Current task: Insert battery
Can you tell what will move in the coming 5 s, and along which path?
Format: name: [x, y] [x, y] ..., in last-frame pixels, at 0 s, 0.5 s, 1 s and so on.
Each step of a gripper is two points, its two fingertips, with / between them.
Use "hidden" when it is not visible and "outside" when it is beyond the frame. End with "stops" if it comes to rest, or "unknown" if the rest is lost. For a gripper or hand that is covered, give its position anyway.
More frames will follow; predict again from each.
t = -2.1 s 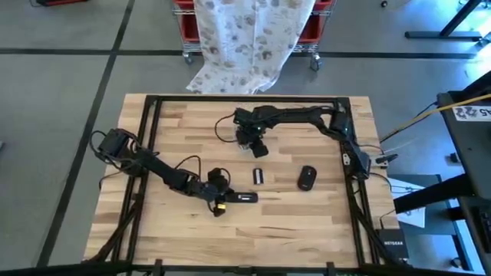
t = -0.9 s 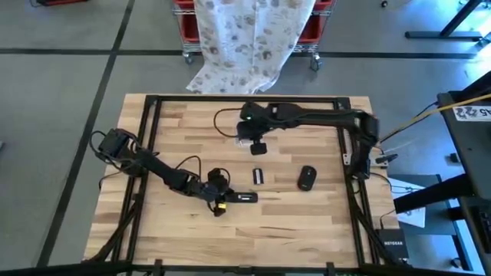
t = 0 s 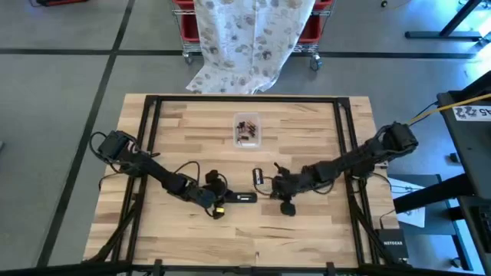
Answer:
small battery: [257, 256] [270, 264] [279, 266] [287, 268] hidden hidden hidden hidden hidden hidden hidden
left gripper: [232, 192]/[231, 203] [232, 192]/[231, 203] [232, 192]/[231, 203] [233, 192]/[232, 203] [233, 192]/[231, 203] [232, 192]/[231, 203] [232, 192]/[231, 203] [232, 192]/[231, 203] [231, 193]/[230, 204] [228, 196]/[227, 206] [224, 200]/[224, 209]
right gripper: [270, 192]/[271, 197] [266, 201]/[268, 205] [285, 227]/[288, 232] [298, 258]/[302, 264] [284, 254]/[288, 259] [271, 250]/[273, 254] [257, 231]/[259, 236] [244, 212]/[245, 218] [249, 210]/[250, 216] [246, 210]/[247, 214] [240, 209]/[241, 213]

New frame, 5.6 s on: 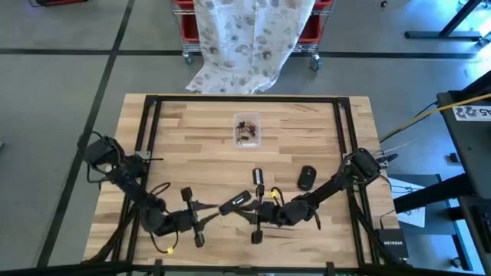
small battery: [236, 211] [250, 259] [253, 259] [249, 257] [248, 256] [260, 263] [273, 271] hidden hidden hidden hidden
left gripper: [219, 205]/[219, 213] [220, 208]/[223, 215] [223, 214]/[225, 220] [224, 214]/[225, 221] [223, 213]/[224, 220] [222, 212]/[224, 219] [222, 209]/[224, 216] [221, 205]/[223, 213] [221, 208]/[222, 216] [221, 213]/[222, 220] [221, 207]/[221, 213]
right gripper: [234, 209]/[235, 212] [253, 234]/[254, 237] [253, 249]/[255, 258] [249, 244]/[252, 253] [249, 237]/[252, 244] [254, 241]/[257, 248] [257, 246]/[262, 253] [258, 239]/[262, 245] [257, 229]/[261, 235] [256, 209]/[259, 215] [245, 157]/[246, 163]

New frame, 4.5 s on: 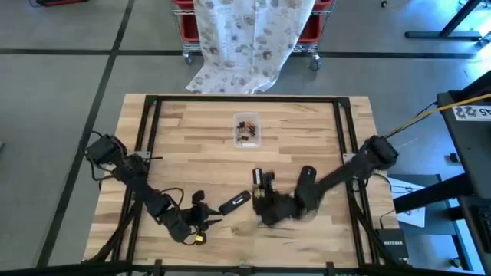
left gripper: [221, 213]/[222, 220] [221, 207]/[221, 213] [221, 203]/[221, 210] [220, 206]/[221, 212] [220, 208]/[221, 214] stops
right gripper: [256, 209]/[259, 215] [245, 157]/[246, 163] [238, 133]/[239, 139] [238, 132]/[239, 138] [237, 132]/[238, 138] [235, 132]/[236, 138] [235, 131]/[236, 137] [236, 129]/[237, 135] stops

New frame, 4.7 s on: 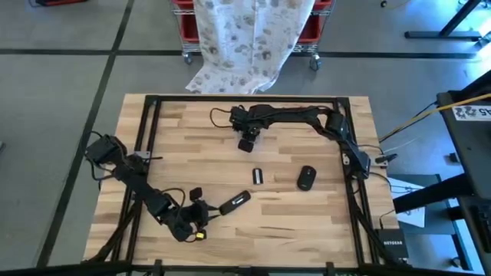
right gripper: [238, 125]/[239, 131] [239, 128]/[239, 134] [239, 129]/[239, 135] [240, 133]/[241, 140] [240, 132]/[241, 138] [243, 135]/[244, 141] [241, 136]/[242, 141] [241, 139]/[242, 142] [241, 161]/[242, 165] [240, 183]/[242, 187] [239, 195]/[241, 199]

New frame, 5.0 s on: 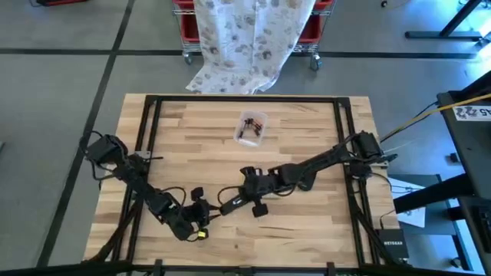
small battery: hidden [242, 259] [243, 257] [238, 253] [230, 248] [222, 248] hidden hidden hidden hidden hidden
left gripper: [220, 208]/[221, 214] [220, 210]/[221, 216] [220, 210]/[221, 216] [220, 210]/[221, 216] [219, 211]/[220, 217] [212, 209]/[213, 215] [202, 207]/[203, 213] stops
right gripper: [239, 195]/[241, 199] [252, 233]/[255, 238] [242, 249]/[245, 256] [240, 249]/[243, 256] [233, 244]/[237, 252] [220, 243]/[224, 250] [216, 238]/[220, 244] [217, 235]/[222, 241] [219, 233]/[224, 239] [221, 231]/[226, 237] [226, 225]/[230, 231]

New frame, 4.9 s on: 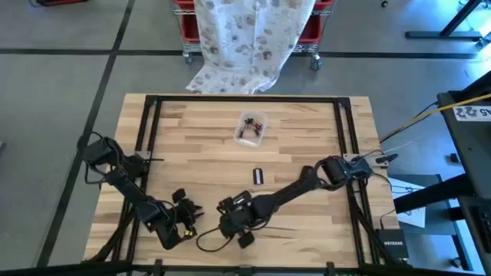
small battery: hidden hidden [240, 232] [237, 246] [226, 240] [213, 234] [209, 227] hidden hidden hidden hidden
left gripper: [203, 207]/[205, 213] [203, 209]/[205, 215] [205, 208]/[206, 214] [207, 209]/[209, 215] [207, 212]/[209, 218] [207, 228]/[209, 233] [206, 238]/[207, 242] [196, 234]/[196, 237] [190, 229]/[190, 232] stops
right gripper: [222, 230]/[227, 236] [238, 206]/[241, 212] [241, 219]/[244, 225] [243, 247]/[247, 254] [242, 233]/[244, 241] [236, 234]/[237, 242] [228, 230]/[228, 238] [213, 220]/[214, 227] [207, 216]/[208, 222] stops

